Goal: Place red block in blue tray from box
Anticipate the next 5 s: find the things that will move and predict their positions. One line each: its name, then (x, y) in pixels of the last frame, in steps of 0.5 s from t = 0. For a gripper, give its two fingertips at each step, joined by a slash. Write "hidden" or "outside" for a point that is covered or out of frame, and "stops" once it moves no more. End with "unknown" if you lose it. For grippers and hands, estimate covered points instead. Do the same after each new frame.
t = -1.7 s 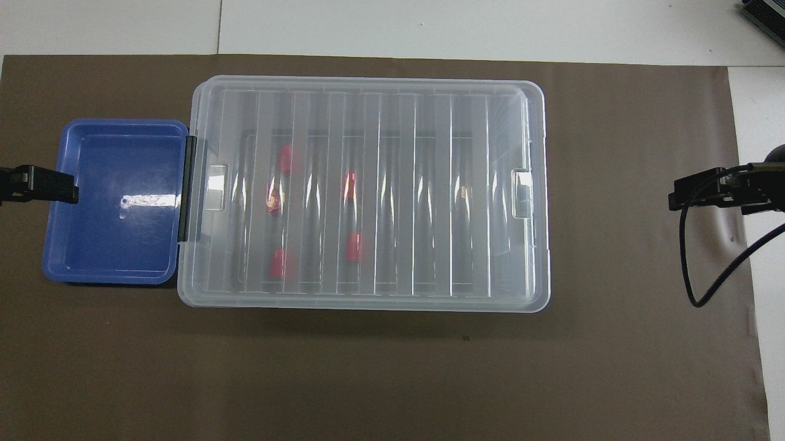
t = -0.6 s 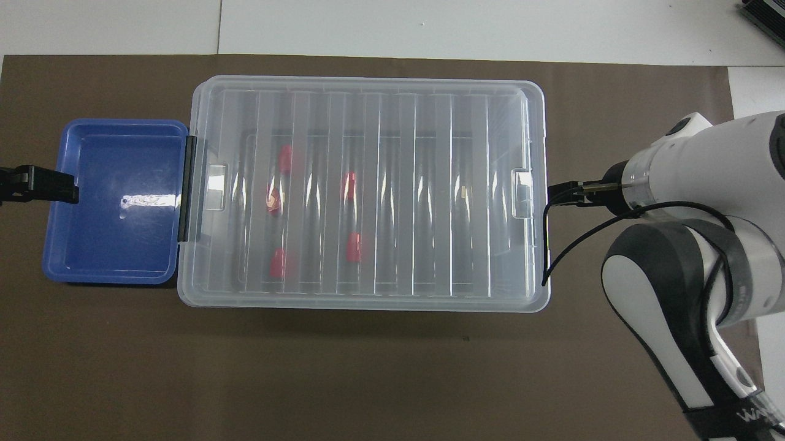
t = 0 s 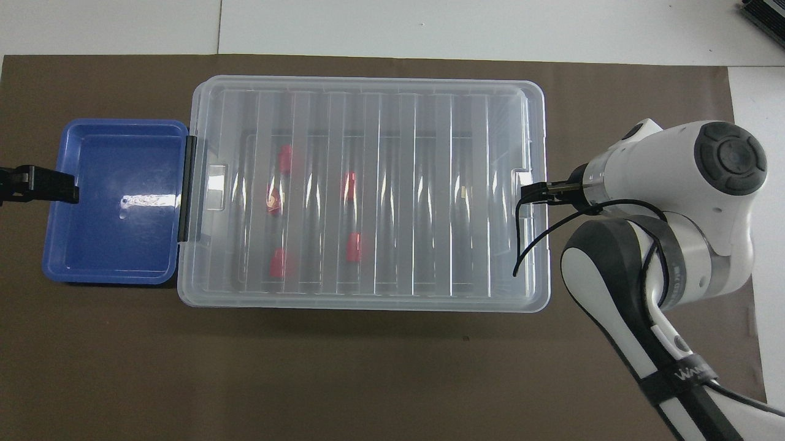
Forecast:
clear plastic box lid: (367, 192) (397, 192) (428, 191) (460, 192) (476, 194) (488, 194) (495, 195) (500, 195) stops
robot's left gripper: (69, 193)/outside (74, 193)/(1, 196) (102, 183)/(31, 189) (116, 185)/(45, 193) (202, 172)/(142, 195) (243, 168)/(188, 185) (270, 179)/(220, 193) (285, 186)/(240, 198) (293, 187)/(250, 198) stops
robot's right gripper: (579, 196)/(530, 197) (599, 193)/(550, 193) (642, 190)/(591, 190) (674, 197)/(623, 193) (695, 203)/(644, 197) (707, 206)/(655, 199) (715, 207)/(661, 201) (725, 207)/(669, 202) (730, 205)/(673, 201) (751, 199)/(689, 191) (762, 209)/(694, 200)

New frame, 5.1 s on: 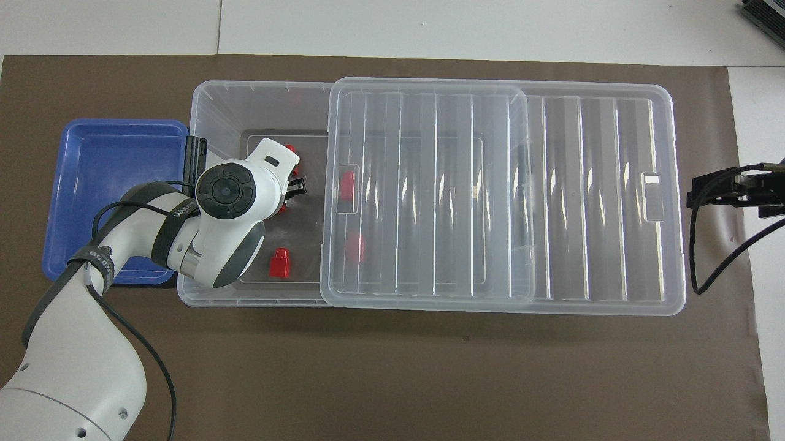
clear plastic box lid: (502, 195) (502, 195) (502, 195) (502, 195) (502, 195) (502, 195) (502, 195) (497, 195) (473, 193) (439, 192) (407, 192)
red block: (273, 200) (266, 196) (257, 193) (211, 187) (122, 181) (90, 188) (79, 197) (101, 205) (115, 206) stops
robot's left gripper: (289, 189)/(259, 197) (277, 189)/(262, 193) (262, 181)/(245, 187) (219, 173)/(199, 182) (132, 167)/(109, 171) (64, 180)/(42, 180) (87, 194)/(68, 193) (112, 201)/(95, 200) (122, 201)/(105, 201) (127, 204)/(110, 204) (139, 203)/(95, 203)
robot's right gripper: (761, 209)/(693, 200) (759, 209)/(692, 200) (747, 207)/(679, 200) (750, 207)/(682, 201) (748, 206)/(679, 201) (768, 186)/(742, 187) (707, 182)/(707, 182) (676, 177)/(676, 177) (646, 173)/(646, 173) (612, 172)/(612, 172) (582, 172)/(582, 172)

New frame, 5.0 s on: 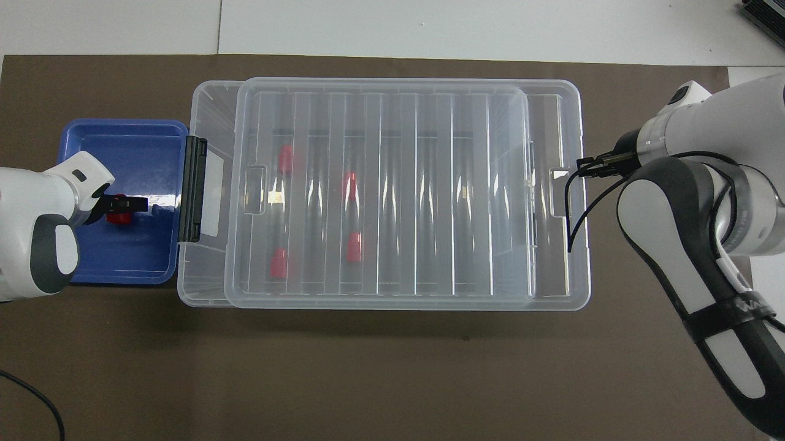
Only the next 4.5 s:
clear plastic box lid: (407, 192) (384, 192) (374, 192) (369, 192) stops
robot's left gripper: (139, 203)/(95, 203) (117, 188)/(67, 188) (52, 203)/outside (72, 216)/(3, 217) (89, 215)/(19, 217) (86, 214)/(16, 219) (74, 203)/(2, 208) stops
robot's right gripper: (582, 172)/(582, 172) (557, 172)/(556, 172) (551, 173)/(551, 173) (551, 173)/(550, 173) (546, 174)/(546, 174) (584, 170)/(584, 171) (690, 201)/(676, 200) (771, 225)/(706, 218) (773, 214)/(704, 209) (764, 205)/(697, 200)

